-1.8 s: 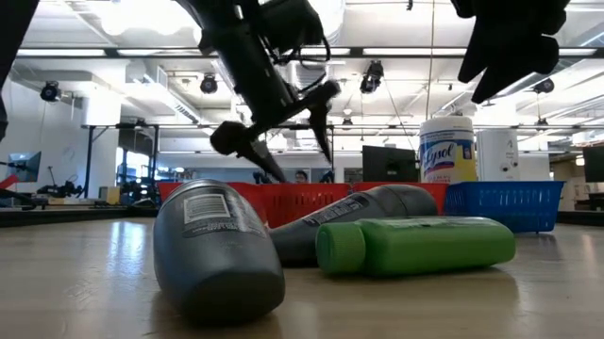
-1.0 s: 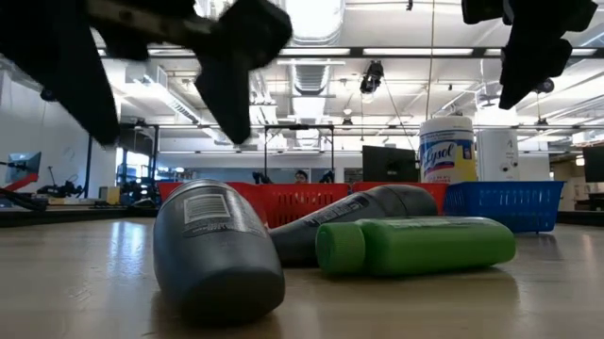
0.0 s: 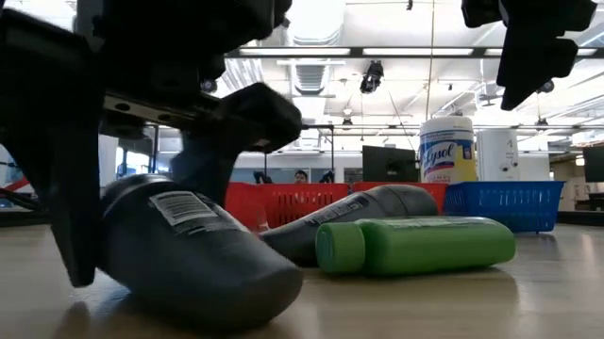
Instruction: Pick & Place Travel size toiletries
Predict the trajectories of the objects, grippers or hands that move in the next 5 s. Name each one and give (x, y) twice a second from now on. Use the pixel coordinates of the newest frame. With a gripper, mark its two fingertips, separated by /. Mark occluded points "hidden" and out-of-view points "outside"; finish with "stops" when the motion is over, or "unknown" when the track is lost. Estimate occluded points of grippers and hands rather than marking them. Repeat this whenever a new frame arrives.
dark gray bottle with barcode: (193, 250) (288, 79) (305, 140) (311, 186) stops
dark gray bottle with label: (349, 226) (349, 226) (349, 226) (349, 226) (349, 226) (324, 227) (312, 167) (311, 92) (320, 113) (329, 134) (344, 152)
green bottle: (416, 246) (416, 246) (416, 246) (416, 246) (416, 246) (441, 246) (454, 249) (459, 251) stops
robot's left gripper: (198, 255)/(102, 267) (267, 108)/(288, 86) (297, 154)/(323, 143) (295, 170)/(330, 154) (345, 149)/(368, 121) (357, 220)/(399, 213) (332, 234)/(352, 239) (317, 106)/(341, 93) (294, 161)/(316, 151) (322, 130)/(342, 118) (336, 158)/(356, 149)
robot's right gripper: (502, 88)/(506, 110) (508, 88)/(515, 109) (498, 86)/(508, 105) (508, 85)/(512, 103) (516, 84)/(518, 106) (527, 85)/(527, 109) (540, 85)/(536, 107) (524, 80)/(524, 101) (510, 82)/(517, 104) (512, 88)/(520, 111) (513, 91)/(520, 111)

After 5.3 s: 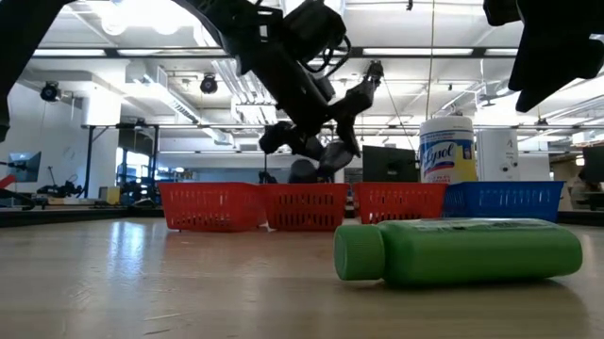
dark gray bottle with label: (334, 158) (326, 162) (325, 189) stops
robot's left gripper: (330, 160)/(351, 152) (320, 167)/(342, 158) (319, 161)/(349, 148) (318, 79)/(328, 41) (290, 71)/(297, 35) (224, 71)/(214, 33) (168, 77)/(152, 48) (156, 99)/(138, 73) (154, 113)/(137, 87) stops
robot's right gripper: (514, 92)/(520, 111) (510, 92)/(518, 112) (517, 91)/(523, 114) outside/(562, 119) (550, 60)/(517, 96) (488, 43)/(469, 87) (422, 30)/(425, 71) (419, 25)/(421, 69) (400, 0)/(420, 65) outside/(413, 44) (470, 28)/(468, 99)

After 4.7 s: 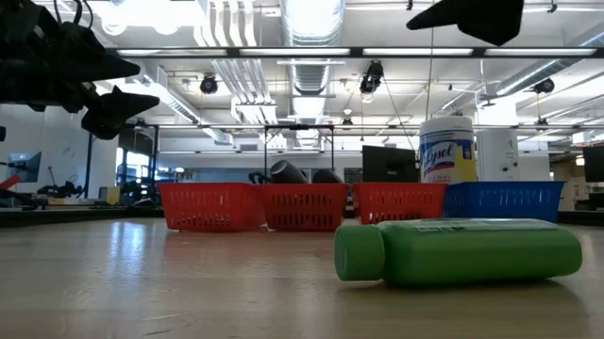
green bottle: (459, 251) (459, 251) (459, 251) (459, 251) (458, 162) (485, 112) (500, 155) (498, 195) (498, 206) stops
robot's right gripper: outside/(410, 26) (532, 67)/(480, 128) outside/(465, 160) (595, 283)/(443, 252) (500, 239)/(460, 232) (505, 82)/(524, 87) (478, 163)/(501, 170) (461, 163)/(500, 173) (344, 7)/(360, 45) outside outside

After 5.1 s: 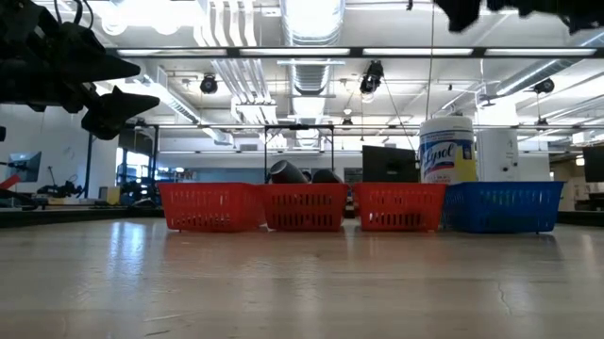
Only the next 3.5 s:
robot's right gripper: outside (459, 45)/(445, 67) (470, 70)/(457, 91) (469, 79)/(456, 101) stops

